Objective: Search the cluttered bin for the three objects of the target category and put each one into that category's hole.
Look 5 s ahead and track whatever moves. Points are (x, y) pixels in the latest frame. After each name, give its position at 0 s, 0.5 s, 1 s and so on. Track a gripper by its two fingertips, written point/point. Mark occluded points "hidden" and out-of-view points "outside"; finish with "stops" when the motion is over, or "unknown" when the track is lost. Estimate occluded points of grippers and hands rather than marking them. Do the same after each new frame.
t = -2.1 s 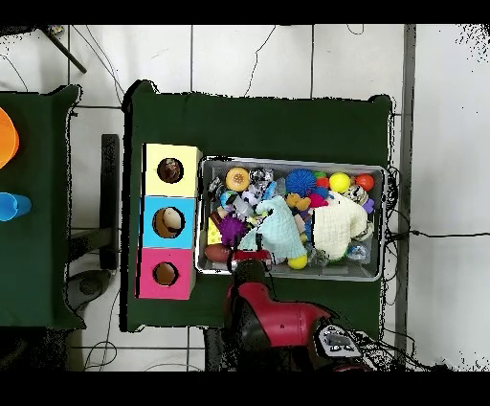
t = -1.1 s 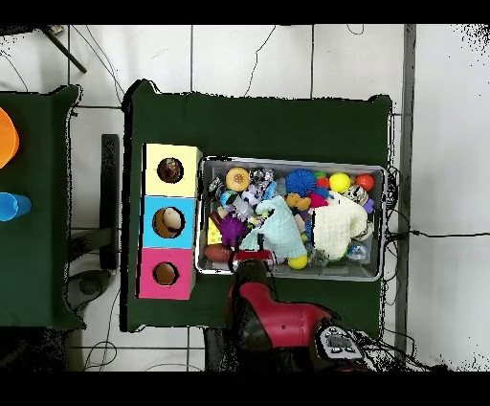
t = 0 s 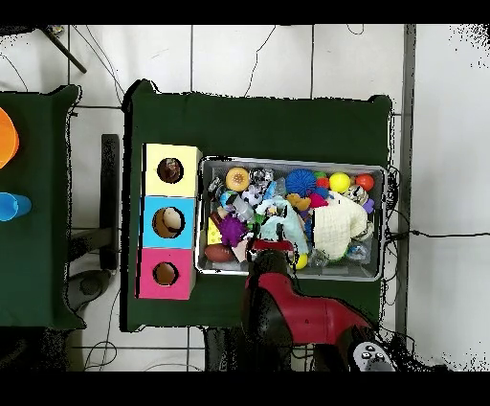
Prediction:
gripper: (264, 225)/(280, 225) (268, 222)/(284, 222) (268, 221)/(284, 221) (276, 218)/(293, 219) (280, 217)/(296, 217) (256, 220)/(272, 219) (241, 230)/(256, 228) (245, 229)/(260, 227) (257, 223)/(272, 223) (268, 206)/(283, 210) (261, 201)/(276, 205)

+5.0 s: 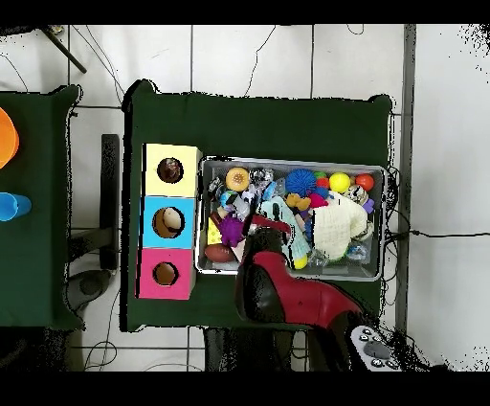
gripper: (262, 201)/(278, 205) (247, 206)/(262, 209) (242, 215)/(257, 218) (245, 216)/(259, 219) (251, 216)/(265, 220) (253, 218)/(267, 222) (256, 220)/(270, 224) (254, 224)/(268, 227) (251, 227)/(265, 231) (253, 229)/(267, 232) (261, 231)/(261, 231)

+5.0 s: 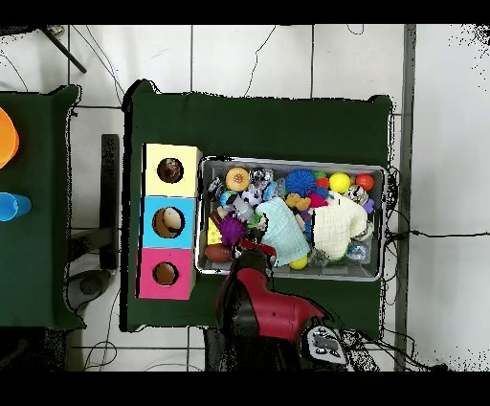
gripper: (261, 231)/(261, 231) (265, 232)/(265, 232) (263, 234)/(263, 234) (259, 245)/(259, 245) (260, 248)/(260, 248) (252, 247)/(267, 251) (250, 248)/(264, 251) (245, 251)/(259, 254) (243, 254)/(258, 257) (244, 254)/(258, 257) (244, 247)/(258, 250)

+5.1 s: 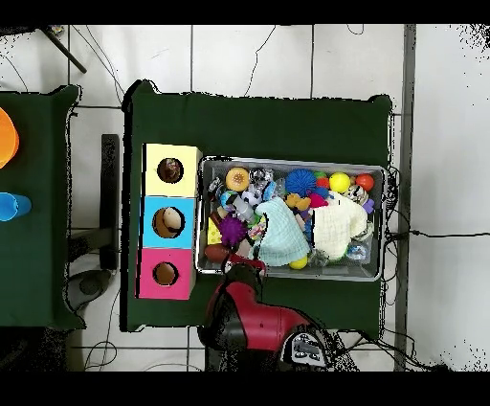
gripper: (244, 245)/(258, 248) (243, 239)/(258, 242) (246, 240)/(261, 243) (253, 242)/(267, 245) (256, 243)/(270, 245) (257, 243)/(266, 244) (261, 243)/(261, 243) (260, 242)/(260, 242) (266, 246)/(266, 246) (269, 254)/(269, 254) (267, 252)/(267, 252)

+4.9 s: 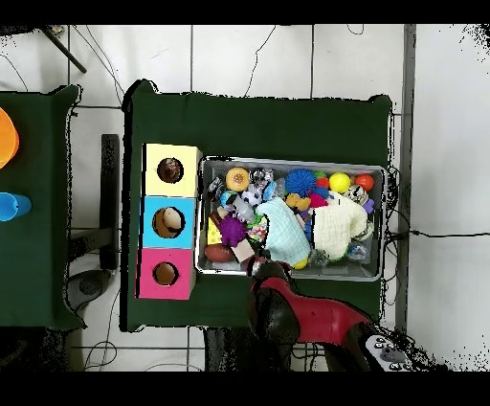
gripper: (267, 252)/(267, 252) (269, 257)/(269, 257) (272, 264)/(272, 264) (275, 262)/(275, 262) (282, 260)/(282, 260) (289, 254)/(289, 254) (296, 248)/(296, 248) (296, 251)/(296, 251) (294, 250)/(294, 250) (288, 251)/(301, 250) (287, 251)/(301, 250)

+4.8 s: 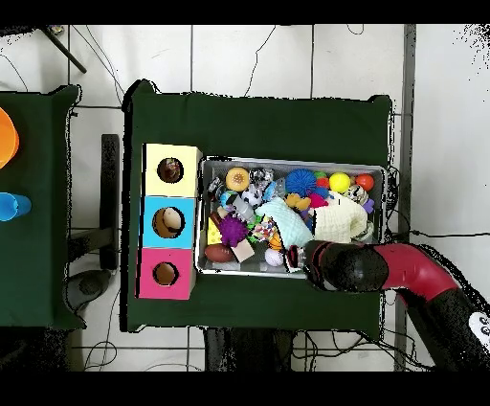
gripper: (288, 251)/(301, 250) (283, 250)/(296, 248) (248, 245)/(262, 241) (211, 245)/(225, 240) (223, 247)/(237, 243) (235, 247)/(250, 244) (238, 246)/(252, 243) (238, 244)/(252, 241) (241, 238)/(256, 236) (246, 234)/(261, 233) (253, 228)/(268, 227)

